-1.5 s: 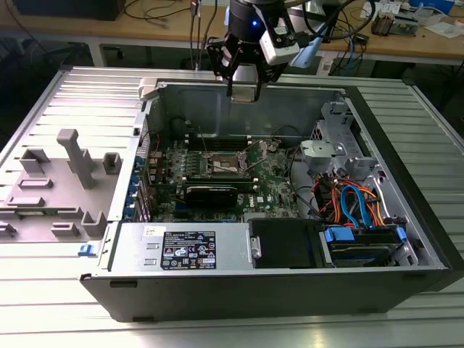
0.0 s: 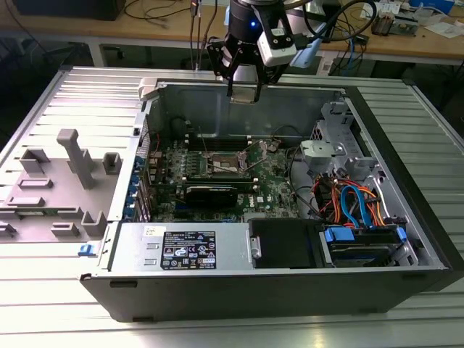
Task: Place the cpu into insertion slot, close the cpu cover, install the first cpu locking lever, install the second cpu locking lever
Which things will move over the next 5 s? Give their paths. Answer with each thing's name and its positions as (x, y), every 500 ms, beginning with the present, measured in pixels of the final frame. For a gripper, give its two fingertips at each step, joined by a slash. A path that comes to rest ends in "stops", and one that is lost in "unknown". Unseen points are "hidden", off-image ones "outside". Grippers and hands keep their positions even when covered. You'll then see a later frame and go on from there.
silver CPU chip: (244, 96) (244, 97) (244, 98) (244, 100) (244, 101) (244, 103) (244, 105) (244, 106) (244, 109) stops
gripper: (255, 98)/(232, 95) (255, 98)/(232, 95) (255, 99)/(232, 95) (255, 102)/(232, 97) (256, 104)/(233, 99) (256, 106)/(234, 100) (256, 108)/(234, 102) (256, 111)/(235, 103) (256, 114)/(236, 105) stops

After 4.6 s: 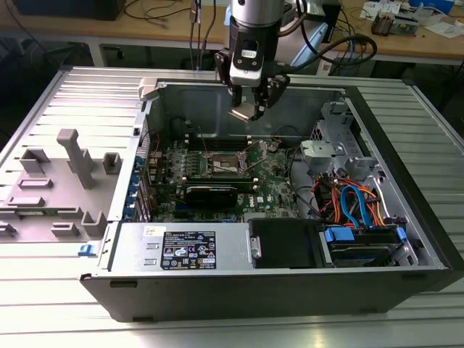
silver CPU chip: (244, 112) (244, 112) (244, 112) (244, 114) (244, 115) (244, 117) (243, 118) (243, 120) (242, 122) (241, 125) (240, 128)
gripper: (256, 117)/(238, 107) (256, 117)/(238, 107) (256, 117)/(238, 107) (256, 118)/(238, 108) (255, 121)/(239, 109) (255, 123)/(240, 111) (253, 125)/(241, 112) (252, 128)/(240, 114) (250, 129)/(239, 116) (249, 133)/(239, 118) (247, 137)/(239, 122)

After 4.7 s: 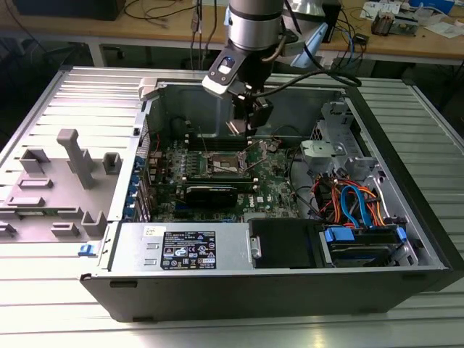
silver CPU chip: (241, 126) (240, 129) (240, 132) (239, 135) (238, 137) (238, 138) (237, 140) (235, 142) (231, 144) (227, 147) (226, 148)
gripper: (248, 134)/(239, 120) (246, 138)/(238, 124) (243, 141)/(236, 126) (242, 144)/(237, 129) (240, 147)/(238, 132) (239, 150)/(238, 135) (239, 151)/(238, 135) (238, 151)/(237, 136) (233, 153)/(233, 138) (228, 157)/(228, 142) (229, 158)/(228, 143)

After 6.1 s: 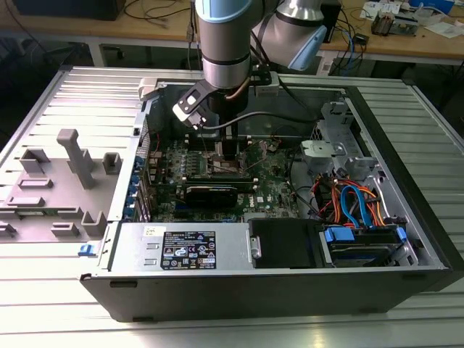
silver CPU chip: (227, 149) (227, 151) (227, 153) (227, 154) (226, 157) (226, 159) stops
gripper: (229, 159)/(228, 144) (229, 159)/(228, 145) (229, 162)/(228, 147) (229, 164)/(228, 150) (228, 166)/(227, 151) (227, 168)/(227, 153) stops

